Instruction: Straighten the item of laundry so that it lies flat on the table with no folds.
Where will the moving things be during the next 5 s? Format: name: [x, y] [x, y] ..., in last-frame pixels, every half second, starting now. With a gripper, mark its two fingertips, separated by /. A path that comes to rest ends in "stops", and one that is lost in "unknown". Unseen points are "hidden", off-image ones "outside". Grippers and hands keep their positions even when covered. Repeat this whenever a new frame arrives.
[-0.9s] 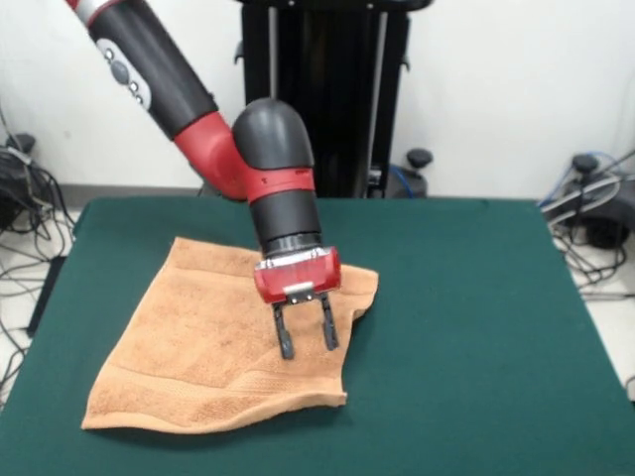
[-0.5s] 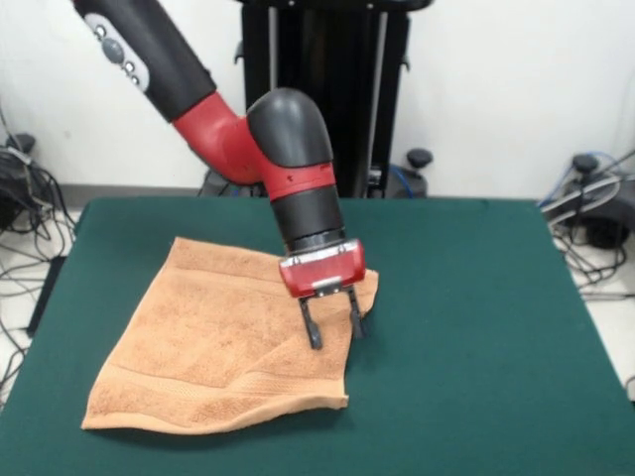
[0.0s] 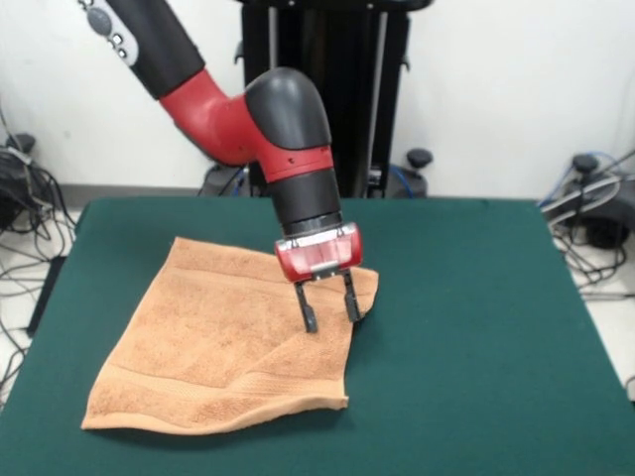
orange towel: [231, 337] [231, 338] [231, 339] [231, 340] [231, 343] [232, 344] [232, 345] [234, 349] stops
gripper: [359, 320]/[328, 329] [351, 315]/[321, 323] [362, 314]/[333, 323] [347, 316]/[318, 325] [338, 339]/[309, 347] [340, 343]/[311, 350] [342, 344]/[312, 350] [356, 359]/[326, 365] [357, 373]/[324, 380] [332, 375]/[299, 381] [340, 384]/[307, 389]

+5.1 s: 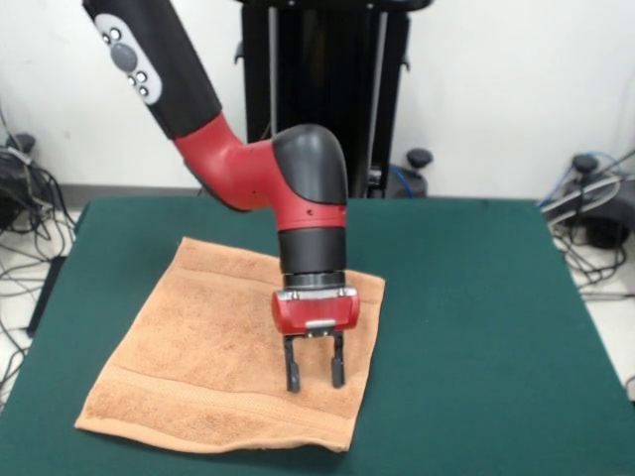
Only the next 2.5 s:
gripper: [339, 386]/[306, 389] [320, 386]/[287, 388] [325, 391]/[291, 392] [354, 412]/[320, 414] [350, 424]/[316, 426] [349, 425]/[316, 427]

